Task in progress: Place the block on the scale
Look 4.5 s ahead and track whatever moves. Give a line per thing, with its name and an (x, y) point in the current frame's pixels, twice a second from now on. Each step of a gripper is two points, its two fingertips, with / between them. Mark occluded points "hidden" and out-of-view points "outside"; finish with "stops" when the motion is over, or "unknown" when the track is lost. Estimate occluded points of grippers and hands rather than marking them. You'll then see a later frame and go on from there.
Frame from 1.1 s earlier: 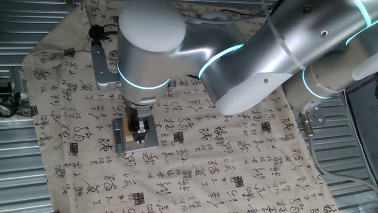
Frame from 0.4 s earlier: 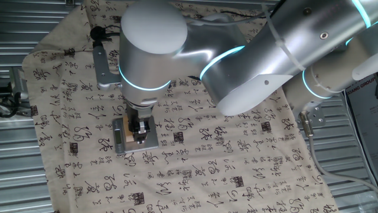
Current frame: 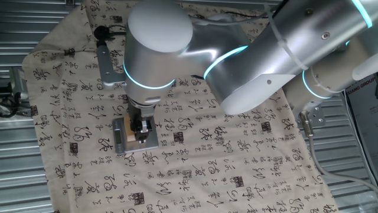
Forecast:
gripper: (137, 135)/(134, 117) (137, 136)/(133, 117) (138, 135)/(134, 117) (138, 135)/(133, 117) (138, 136)/(133, 117) (139, 138)/(133, 114) (140, 136)/(133, 111) (142, 130)/(135, 105) (143, 127)/(136, 102) (143, 119)/(140, 107)

